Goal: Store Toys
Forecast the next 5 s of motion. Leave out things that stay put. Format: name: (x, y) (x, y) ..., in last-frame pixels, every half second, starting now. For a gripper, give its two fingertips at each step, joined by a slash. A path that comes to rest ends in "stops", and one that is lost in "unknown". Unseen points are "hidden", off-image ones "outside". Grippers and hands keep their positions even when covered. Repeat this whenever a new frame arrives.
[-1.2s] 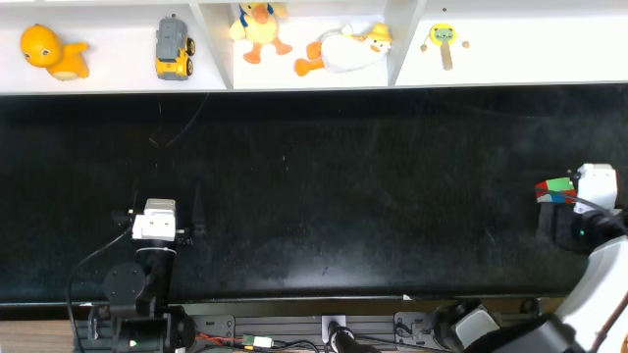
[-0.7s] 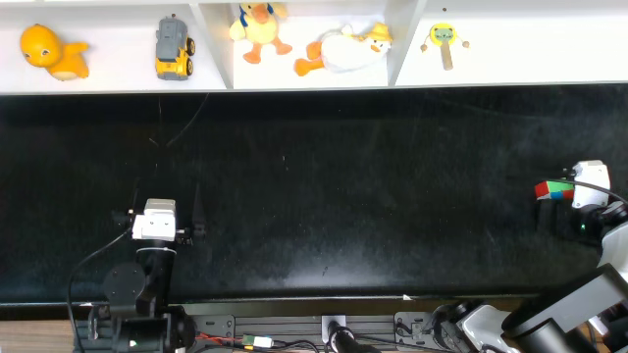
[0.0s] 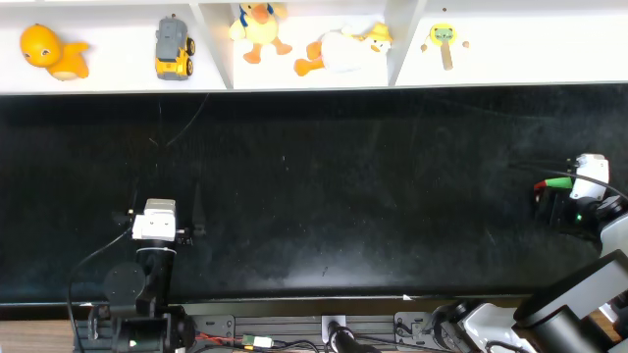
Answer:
multicolored puzzle cube: (553, 193) (564, 158) (575, 124) (572, 85) (550, 46) (536, 39) stops
robot's right gripper: (535, 198)/(573, 199) (540, 196)/(564, 196) (562, 139)/(590, 135) (572, 90)/(600, 85) (540, 47)/(566, 41) (526, 46)/(560, 39) (516, 59)/(566, 53) (480, 108)/(532, 97) (385, 133)/(434, 114) (429, 159)/(485, 156) (436, 177)/(492, 174)

